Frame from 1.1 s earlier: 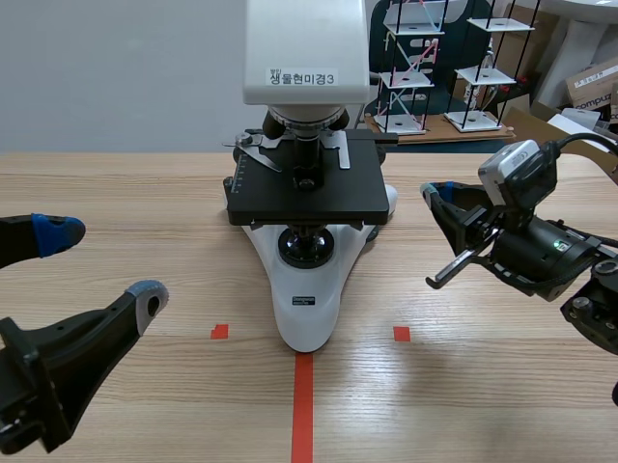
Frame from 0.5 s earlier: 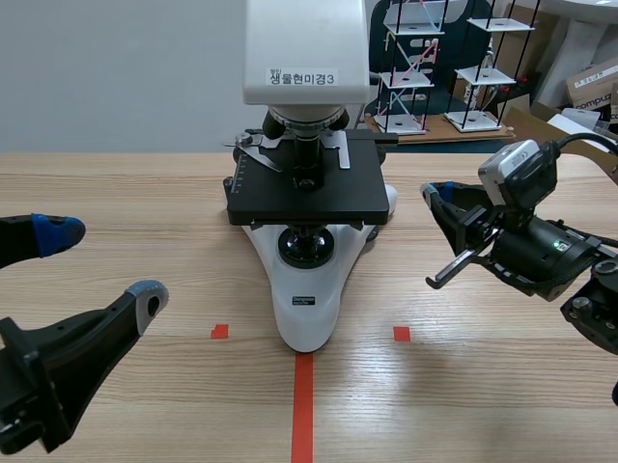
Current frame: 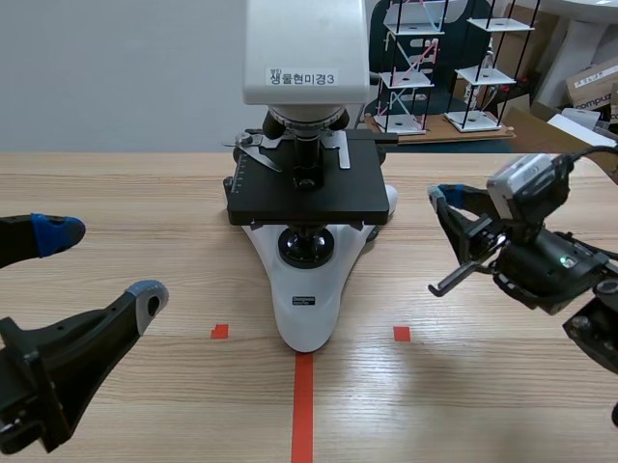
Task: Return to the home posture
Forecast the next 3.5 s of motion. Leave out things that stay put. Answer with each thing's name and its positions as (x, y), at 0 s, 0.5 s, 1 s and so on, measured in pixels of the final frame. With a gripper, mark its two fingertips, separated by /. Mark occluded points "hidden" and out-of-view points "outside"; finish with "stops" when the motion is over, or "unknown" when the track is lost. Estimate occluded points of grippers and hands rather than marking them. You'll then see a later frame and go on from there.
robot's right gripper: (443, 191)/(447, 188) (477, 216)/(539, 193) (436, 263)/(528, 226) (435, 273)/(528, 229) stops

